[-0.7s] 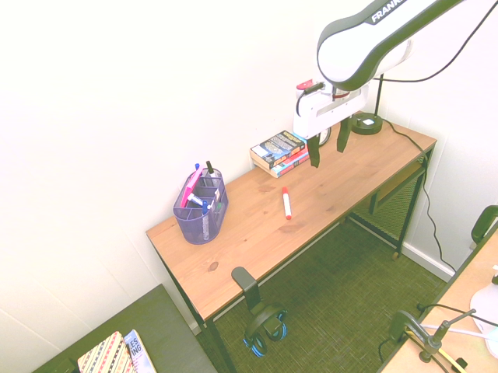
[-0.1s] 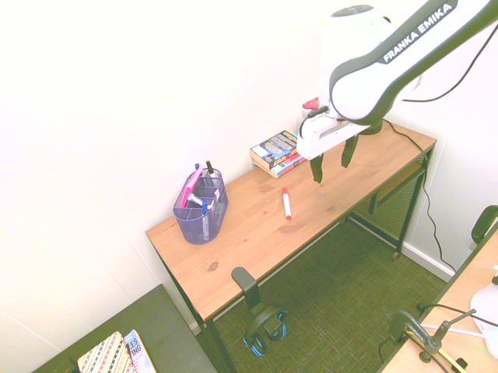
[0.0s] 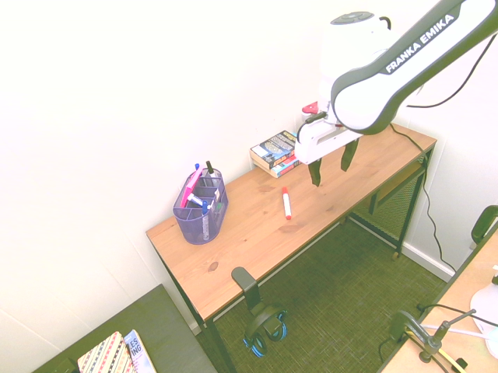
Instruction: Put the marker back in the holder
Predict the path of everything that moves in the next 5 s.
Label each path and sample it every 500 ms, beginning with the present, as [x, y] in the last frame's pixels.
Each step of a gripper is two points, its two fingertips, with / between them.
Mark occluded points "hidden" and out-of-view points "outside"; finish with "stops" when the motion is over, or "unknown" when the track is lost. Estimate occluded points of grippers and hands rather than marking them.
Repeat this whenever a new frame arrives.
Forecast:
white marker with red cap: [286, 203] [286, 203] [286, 203] [286, 203] [286, 203] [289, 203] [293, 203] [266, 197] [196, 176] [174, 175] [187, 197]
robot gripper: [317, 186]/[344, 171] [308, 207]/[337, 195] [293, 215]/[322, 207] [283, 213]/[311, 207] [284, 215]/[306, 209] [288, 215]/[302, 211] [293, 214]/[298, 212] [262, 207]/[268, 207] [188, 187]/[195, 189] [162, 182]/[169, 187] [173, 199]/[177, 207]

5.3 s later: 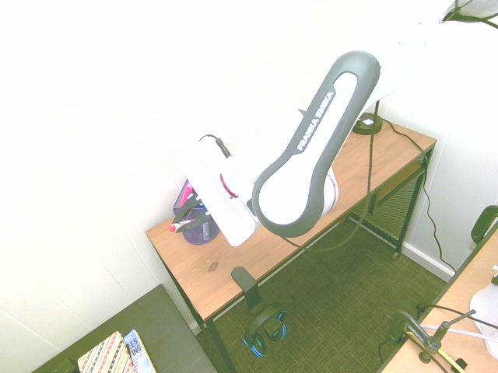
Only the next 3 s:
white marker with red cap: [188, 223] [197, 214] [194, 210] [190, 207] [191, 206] [197, 209] [203, 211]
robot gripper: [172, 224]/[176, 232] [182, 215]/[185, 221] [180, 210]/[183, 217] [176, 204]/[179, 213] [178, 200]/[181, 210] [184, 197]/[189, 208] [190, 194]/[196, 206]

